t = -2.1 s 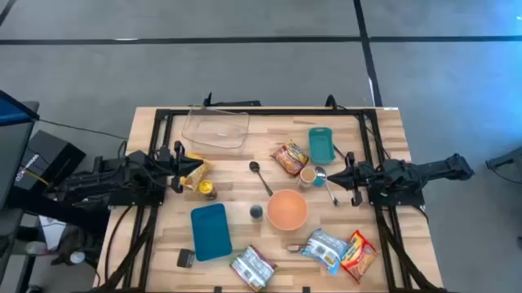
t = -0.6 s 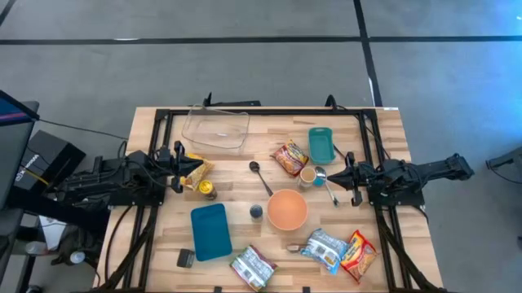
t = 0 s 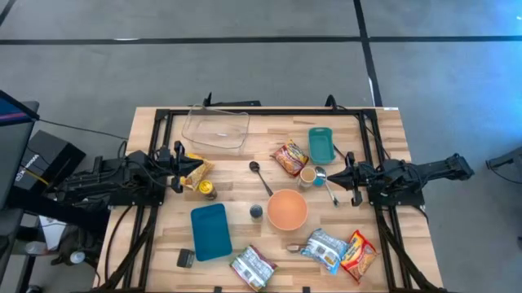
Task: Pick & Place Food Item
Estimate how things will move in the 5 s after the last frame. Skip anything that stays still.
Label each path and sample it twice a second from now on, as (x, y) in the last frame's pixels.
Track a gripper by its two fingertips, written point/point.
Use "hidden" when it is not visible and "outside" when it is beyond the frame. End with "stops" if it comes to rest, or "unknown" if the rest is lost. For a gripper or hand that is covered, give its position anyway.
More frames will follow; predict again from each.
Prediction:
robot's right gripper: (327, 178)/(327, 178) (327, 178)/(327, 178) (327, 178)/(327, 178) (327, 178)/(327, 178) (327, 178)/(327, 178) (327, 176)/(327, 176) (333, 161)/(333, 161) (331, 151)/(331, 151) (324, 155)/(324, 155) stops

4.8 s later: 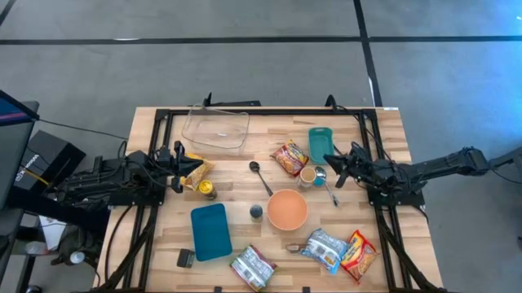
robot's right gripper: (324, 156)/(324, 156) (324, 158)/(324, 158) (341, 141)/(341, 141) (359, 140)/(359, 140) (356, 151)/(356, 151) (343, 156)/(343, 156) (348, 148)/(348, 148) (345, 148)/(345, 148) (343, 152)/(343, 152) (342, 155)/(346, 152) (340, 156)/(345, 153)

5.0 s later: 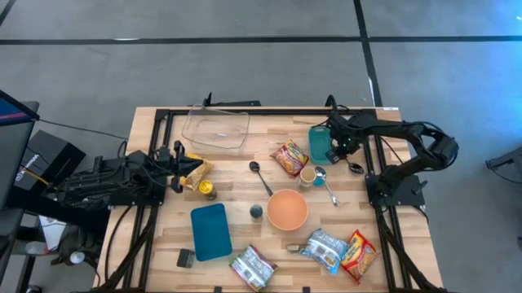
dark metal spoon: (349, 160) (349, 160) (349, 160) (348, 161) (347, 161) (346, 162) (345, 162) (343, 163) (343, 163) stops
robot's right gripper: (340, 156)/(345, 153) (339, 159)/(344, 156) (339, 158)/(343, 155) (340, 158)/(343, 156) (340, 158)/(344, 155) (341, 158)/(344, 156) (341, 161)/(344, 159) (339, 163)/(342, 161) stops

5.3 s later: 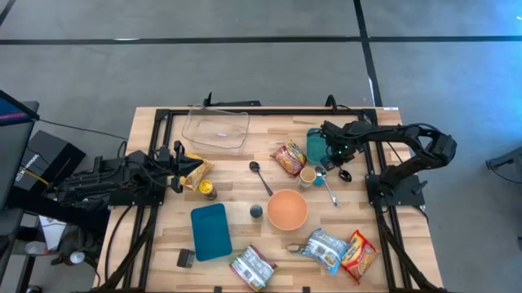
dark metal spoon: (338, 165) (338, 165) (338, 165) (337, 165) (337, 165) (339, 164) (341, 159) (340, 151) (332, 141) (323, 130) (316, 131)
robot's right gripper: (336, 164)/(339, 163) (335, 165)/(339, 163) (334, 166)/(338, 163) (334, 166)/(338, 164) (336, 165)/(337, 165) (338, 166)/(339, 165) (341, 160)/(341, 160) (339, 151)/(339, 151) (329, 140)/(330, 140) (320, 130)/(320, 130) (315, 131)/(315, 131)

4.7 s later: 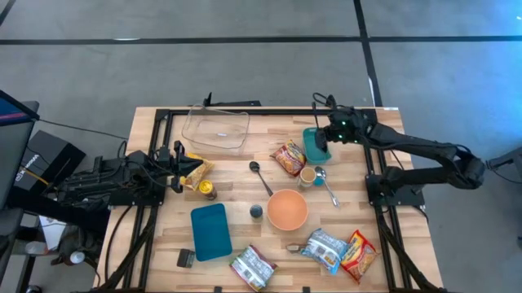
dark metal spoon: (319, 129) (315, 132) (315, 134) (315, 136) (315, 138) stops
robot's right gripper: (317, 130)/(317, 130) (314, 132)/(314, 132) (314, 135)/(314, 135) (313, 137)/(313, 137) (314, 139)/(315, 139) (313, 140)/(315, 139) (313, 140)/(315, 139) (313, 136)/(315, 135) (313, 140)/(315, 138) (315, 149)/(317, 147) (324, 153)/(326, 152)

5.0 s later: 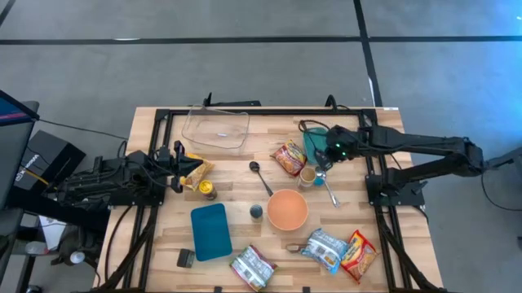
robot's right gripper: (324, 153)/(326, 152) (335, 166)/(337, 164) (336, 176)/(338, 175) (334, 183)/(336, 181) (327, 192)/(329, 190) (329, 188)/(331, 186) (328, 181)/(330, 180) (326, 182)/(330, 180) stops

